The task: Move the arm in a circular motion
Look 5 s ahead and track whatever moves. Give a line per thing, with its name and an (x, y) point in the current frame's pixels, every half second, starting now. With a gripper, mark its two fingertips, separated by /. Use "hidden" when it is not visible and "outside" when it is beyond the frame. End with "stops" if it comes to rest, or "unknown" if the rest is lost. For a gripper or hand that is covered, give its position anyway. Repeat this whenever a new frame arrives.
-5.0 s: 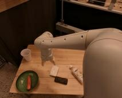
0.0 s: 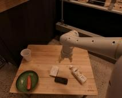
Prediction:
robot's right gripper: (59, 61)/(71, 60) (57, 62)/(68, 60) (56, 61)/(67, 59) (56, 60)/(66, 58) (55, 60)/(66, 58) (55, 59)/(66, 57) (56, 59)/(66, 57) (56, 60)/(66, 57) (55, 59)/(66, 56) (56, 59)/(66, 56) (57, 60)/(67, 57)

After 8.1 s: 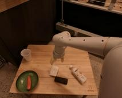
robot's right gripper: (51, 63)/(62, 60) (50, 58)/(60, 55) (54, 55)/(63, 53) (55, 54)/(65, 52) (66, 50)/(75, 50) (78, 53)/(88, 54) (78, 61)/(88, 63) (74, 66)/(85, 67) (66, 65)/(78, 65) (58, 64)/(69, 63) (52, 62)/(64, 60)

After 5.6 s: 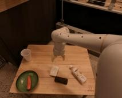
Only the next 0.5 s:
robot's right gripper: (52, 61)/(63, 59) (58, 55)/(69, 53)

